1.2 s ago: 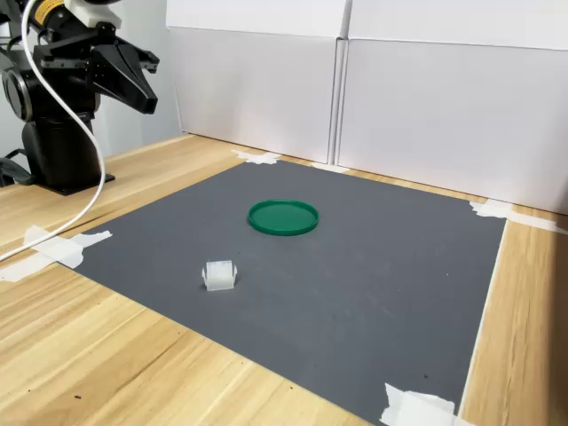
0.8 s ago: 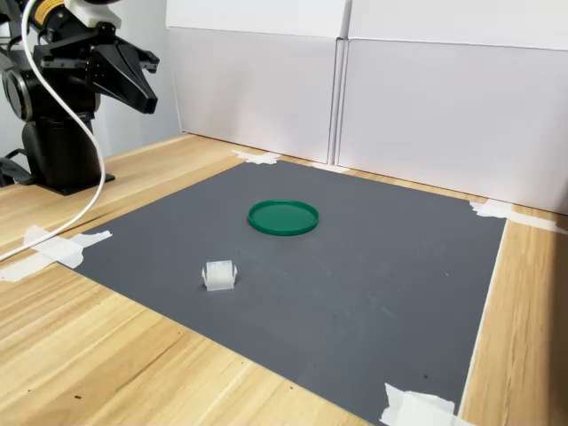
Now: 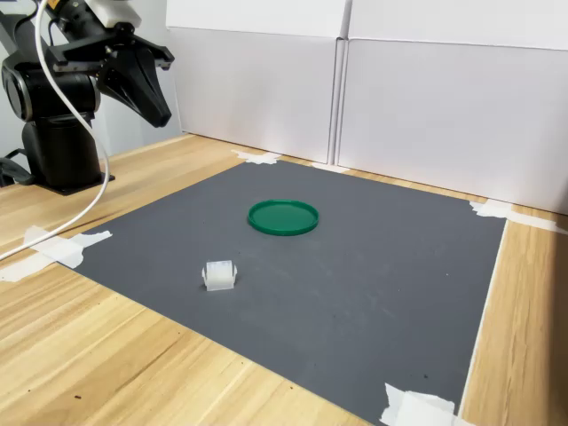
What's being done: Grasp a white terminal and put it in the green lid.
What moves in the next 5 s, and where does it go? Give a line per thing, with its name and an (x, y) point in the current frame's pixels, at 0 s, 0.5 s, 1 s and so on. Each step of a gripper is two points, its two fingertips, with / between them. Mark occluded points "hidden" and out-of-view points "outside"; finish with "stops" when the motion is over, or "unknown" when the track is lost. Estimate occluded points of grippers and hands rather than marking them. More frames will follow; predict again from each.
black robot gripper: (160, 123)/(166, 122) (182, 119)/(188, 116) (178, 111)/(184, 109) (171, 118)/(176, 115) (173, 140)/(176, 137) (175, 167)/(179, 163) (190, 196)/(194, 192) (210, 244)/(213, 238) (215, 276)/(220, 263) (223, 287)/(229, 269) (225, 293)/(230, 275)

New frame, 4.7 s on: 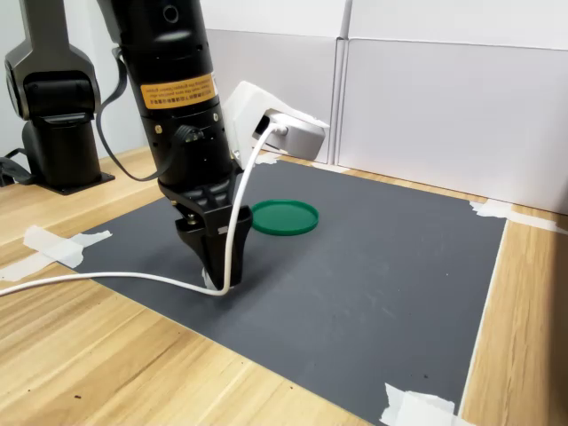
white terminal: (219, 275) hidden hidden (219, 235) (249, 160) (272, 151) (275, 182) (278, 203) stops
black robot gripper: (228, 287)/(233, 269) (224, 297)/(229, 279) (219, 278)/(224, 263) (216, 240)/(220, 230) (249, 162)/(250, 156) (273, 153)/(269, 148) (276, 184)/(271, 178) (280, 203)/(275, 198) (306, 158)/(297, 156) (324, 122)/(312, 123) outside

